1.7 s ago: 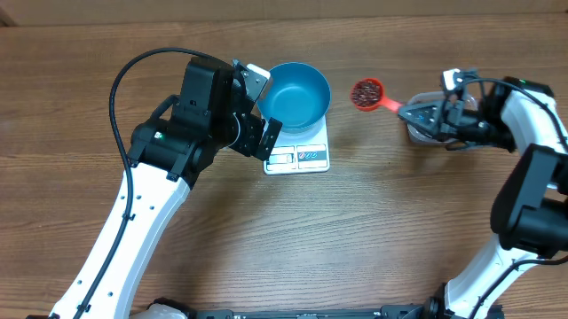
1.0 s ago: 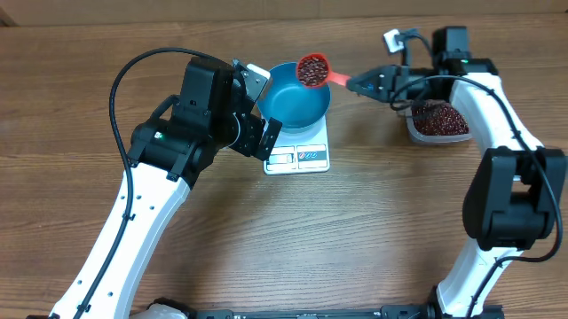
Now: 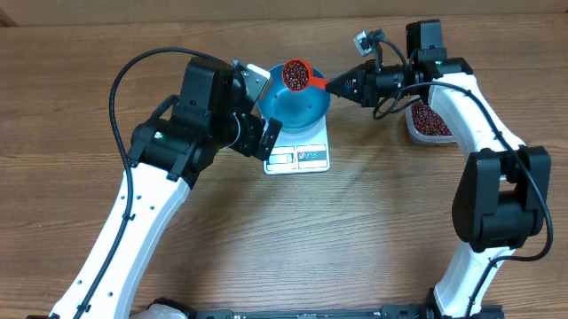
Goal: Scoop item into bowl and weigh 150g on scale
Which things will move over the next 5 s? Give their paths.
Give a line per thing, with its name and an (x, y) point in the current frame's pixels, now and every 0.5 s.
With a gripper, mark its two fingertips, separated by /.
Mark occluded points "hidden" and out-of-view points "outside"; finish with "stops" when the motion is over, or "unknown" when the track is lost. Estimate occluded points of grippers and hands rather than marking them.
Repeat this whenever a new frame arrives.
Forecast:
red measuring scoop: (303, 77) (302, 77) (302, 76) (303, 72) (303, 64) (309, 61) (306, 67) (306, 64) (308, 64) (333, 54) (452, 62)
robot's right gripper: (329, 86)/(329, 86) (329, 86)/(329, 86) (330, 86)/(330, 86) (331, 83)/(331, 83) (331, 74)/(331, 74) (338, 71)/(338, 71) (332, 77)/(332, 77) (335, 76)/(335, 76) (327, 78)/(327, 78) (357, 63)/(357, 63) (469, 87)/(469, 87)

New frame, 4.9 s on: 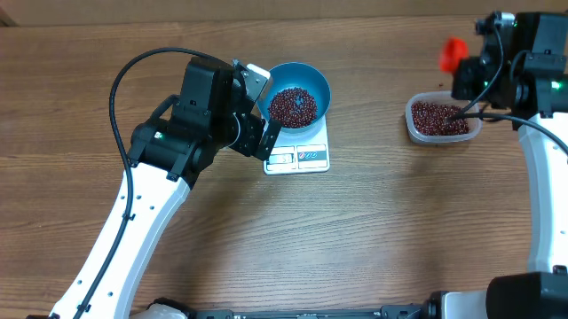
red measuring scoop: (454, 57) (443, 83) (431, 110) (434, 115) (437, 117) (437, 119) (436, 120) (437, 122) (440, 122) (449, 119) (459, 111)
robot's right gripper: (459, 75)/(459, 75) (465, 114)/(465, 114) (448, 127)/(448, 127) (434, 128)/(434, 128) (433, 130)/(434, 130) (444, 132)/(444, 132) (439, 133)/(439, 133) (445, 136)/(445, 136) (453, 138)/(453, 138) (462, 136)/(462, 136) (473, 133)/(473, 133)

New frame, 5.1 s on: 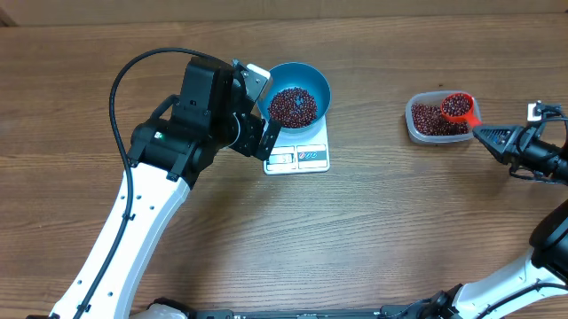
red measuring scoop: (461, 109) (456, 103) (430, 96) (386, 81) (348, 74) (317, 67) (308, 73) (301, 77) stops
robot's right gripper: (474, 131)/(474, 131) (474, 126)/(474, 126) (445, 119)/(445, 119) (405, 102)/(405, 102) (370, 96)/(370, 96) (335, 87)/(335, 87) (333, 90)/(333, 90) (325, 93)/(325, 93) stops

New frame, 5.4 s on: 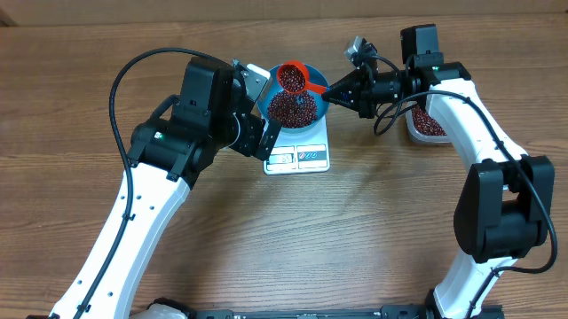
red measuring scoop: (298, 79) (298, 79) (298, 79) (298, 79) (299, 77) (299, 75) (299, 75) (299, 72) (300, 68) stops
robot's right gripper: (325, 94)/(325, 94) (325, 94)/(325, 94) (325, 94)/(325, 94) (325, 93)/(325, 93) (326, 91)/(326, 91) (326, 90)/(326, 90) (326, 90)/(326, 89) (326, 86)/(326, 86) stops

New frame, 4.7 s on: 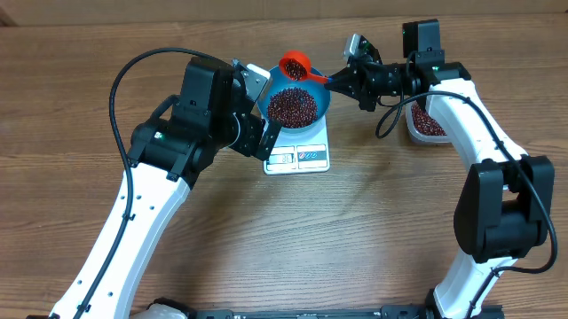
red measuring scoop: (300, 68) (300, 62) (300, 57) (300, 57) (335, 44) (425, 18) (492, 81) (455, 96) (442, 113) (437, 118) (431, 120)
robot's right gripper: (328, 82)/(328, 82) (328, 81)/(328, 81) (329, 72)/(329, 72) (329, 66)/(329, 66) (331, 63)/(331, 63) (460, 42)/(460, 42) (489, 101)/(489, 101) (461, 116)/(461, 116) (453, 127)/(453, 127) (433, 129)/(433, 129) (441, 131)/(441, 131)

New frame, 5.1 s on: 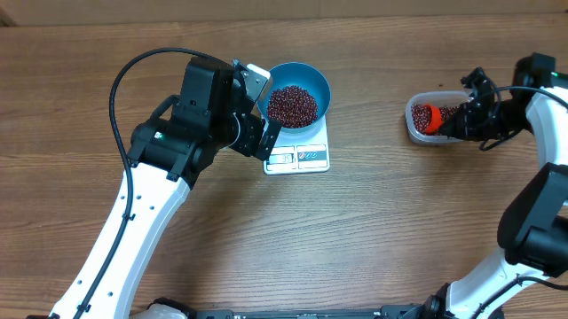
red measuring scoop: (430, 120) (434, 120) (440, 116) (442, 103) (401, 85) (332, 70) (306, 62) (305, 64) stops
robot's right gripper: (442, 130)/(442, 130) (442, 137)/(442, 137) (458, 135)/(458, 135) (463, 121)/(463, 121) (414, 108)/(414, 108) (348, 85)/(348, 85) (331, 81)/(331, 81) stops

